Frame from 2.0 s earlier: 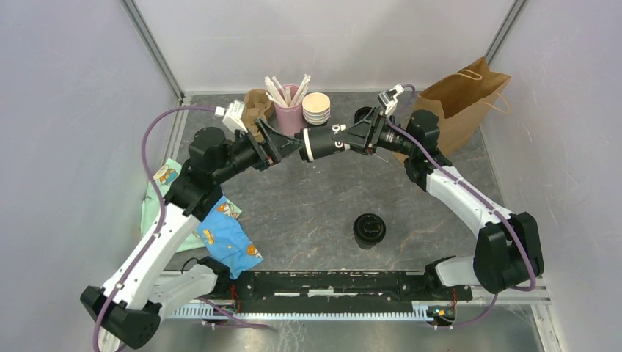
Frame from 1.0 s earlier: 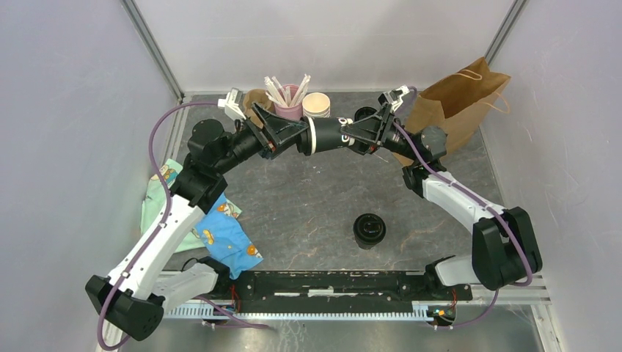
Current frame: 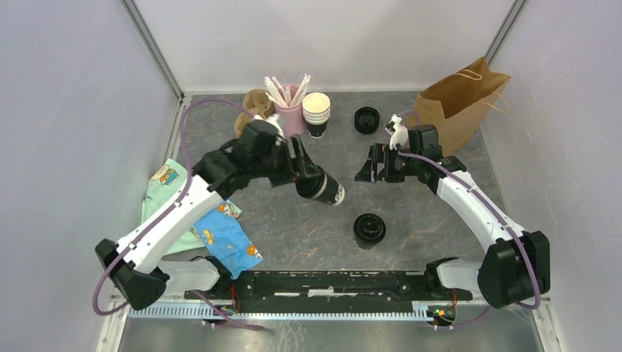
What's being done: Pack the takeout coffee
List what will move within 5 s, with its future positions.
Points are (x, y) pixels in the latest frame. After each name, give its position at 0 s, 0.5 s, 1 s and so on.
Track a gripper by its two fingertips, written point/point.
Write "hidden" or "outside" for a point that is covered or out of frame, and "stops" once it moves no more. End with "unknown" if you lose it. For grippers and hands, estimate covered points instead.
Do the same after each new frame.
black lidded coffee cup: (319, 185) (324, 239) (328, 236) stops
brown paper bag: (454, 111) (454, 111) (454, 111) (454, 111) (450, 115) (446, 120) (446, 120) (443, 120) (429, 122) (405, 126) (394, 127)
robot's left gripper: (299, 178)/(318, 172) (314, 222)/(336, 228) (317, 221)/(340, 229) (316, 219)/(343, 229) (305, 159)/(335, 171) (284, 157)/(312, 169) (280, 156)/(308, 168) (286, 148)/(314, 160) (296, 134)/(325, 144) (295, 135)/(324, 142) (280, 128)/(310, 130)
robot's right gripper: (356, 178)/(375, 177) (374, 183)/(397, 177) (377, 185)/(402, 178) (379, 177)/(403, 169) (399, 101)/(432, 98) (446, 88)/(479, 99) (434, 95)/(457, 92) (428, 114)/(434, 113) (394, 122)/(394, 122) (366, 122)/(367, 123) (343, 106)/(365, 107)

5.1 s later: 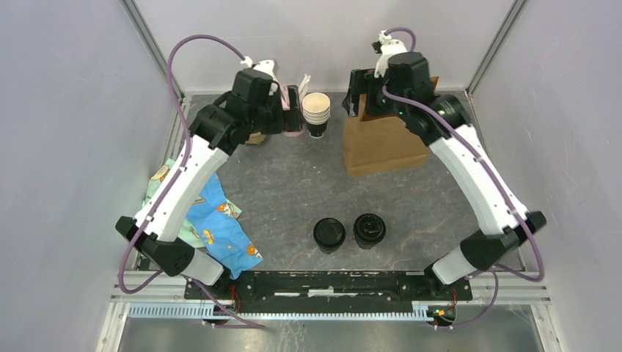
robot's left gripper: (273, 122)/(302, 120) (236, 122)/(253, 108) (230, 135)/(235, 121) (232, 129)/(236, 116) (234, 132)/(237, 120) (235, 131)/(238, 121) (236, 132)/(238, 124) stops
robot's right gripper: (343, 102)/(371, 99) (368, 112)/(400, 95) (373, 118)/(405, 102) (372, 118)/(404, 101) (369, 118)/(401, 102) stops

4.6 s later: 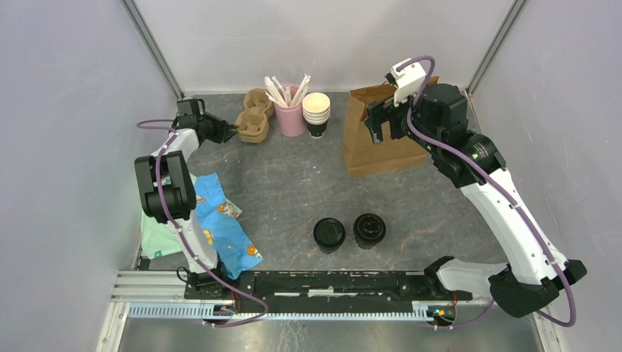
cardboard cup carrier: (254, 115) (255, 114) (256, 114) (256, 113) (257, 113) (257, 112) (259, 110) (259, 110) (256, 128) (256, 145) (256, 145)
cardboard cup carrier: (254, 118) (255, 117) (256, 117) (256, 116) (257, 116) (257, 115) (259, 113) (259, 114) (257, 131) (256, 148) (256, 148)
robot's left gripper: (237, 131)/(238, 127) (238, 129)/(239, 126) (238, 132)/(240, 127) (237, 126)/(239, 123) (238, 124)/(239, 121) (238, 125)/(240, 122) (243, 127)/(246, 123) (244, 131)/(247, 128) (239, 149)/(241, 148) (231, 148)/(245, 139) (255, 147)/(270, 143)

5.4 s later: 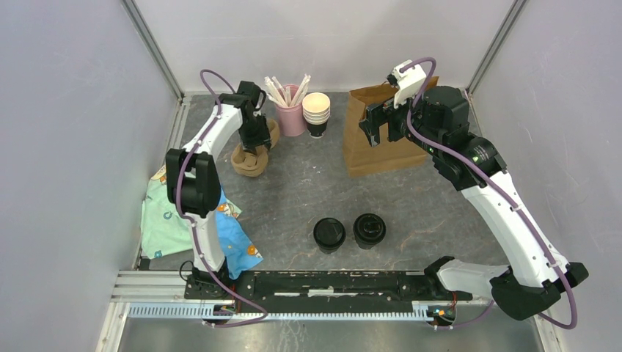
robot's right gripper: (361, 122)/(390, 105) (361, 122)/(390, 105) (359, 123)/(388, 106) (359, 123)/(388, 106) (359, 123)/(388, 106) (358, 122)/(386, 106) (356, 123)/(384, 106) (355, 124)/(383, 107) (353, 125)/(380, 108) (351, 130)/(377, 114) (351, 135)/(377, 118)

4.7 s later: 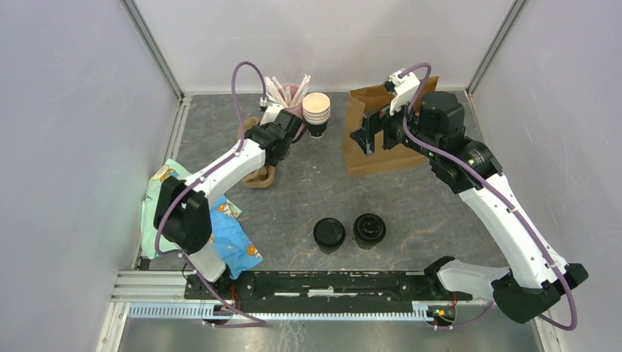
cardboard cup carrier: (258, 151) (257, 156) (255, 161) (255, 161) (254, 160) (250, 153) (246, 146) (245, 146) (242, 144) (229, 132) (227, 129)
cardboard cup carrier: (259, 156) (257, 160) (255, 163) stops
robot's left gripper: (257, 151)/(257, 151) (260, 150)/(260, 150) (249, 151)/(249, 151) (246, 154)/(246, 154) (245, 154)/(245, 154) (239, 138)/(239, 138) (227, 123)/(227, 123) (226, 123)/(226, 123) stops
robot's right gripper: (351, 133)/(378, 116) (346, 136)/(371, 120) (296, 153)/(314, 145) (264, 163)/(273, 163) (258, 160)/(266, 161) (259, 165)/(260, 165) (262, 171)/(262, 171) (261, 173)/(261, 173) (260, 174)/(260, 174) (257, 173)/(258, 174) (260, 179)/(267, 184)

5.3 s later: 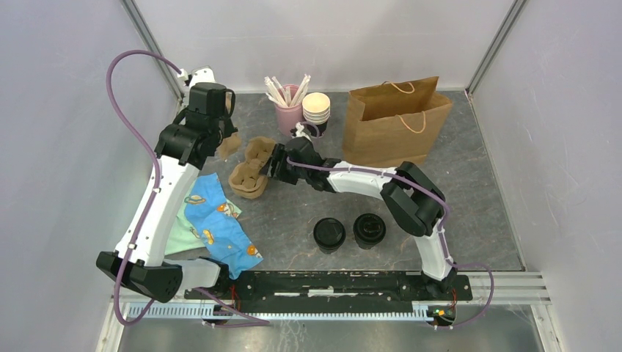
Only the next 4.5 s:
cardboard cup carrier: (226, 127) (224, 124) (226, 114) (237, 93) (246, 89) (249, 86) (265, 79) (349, 55) (464, 41) (509, 68)
cardboard cup carrier: (253, 167) (247, 161) stops
robot's left gripper: (222, 123)/(222, 123) (224, 128)/(224, 128) (219, 120)/(219, 120) (231, 93)/(231, 93) (239, 93)/(239, 93) (240, 90)/(240, 90) (241, 100)/(243, 77) (237, 83)/(248, 59) (327, 107)/(349, 94) (350, 107)/(372, 100)
robot's right gripper: (260, 173)/(274, 177) (256, 166)/(262, 166) (259, 151)/(280, 145) (280, 139)/(292, 110) (262, 134)/(267, 119) (262, 117)/(264, 115) (268, 114)/(268, 114) (362, 66)/(362, 66) (483, 71)/(483, 71) (521, 94)/(521, 94)

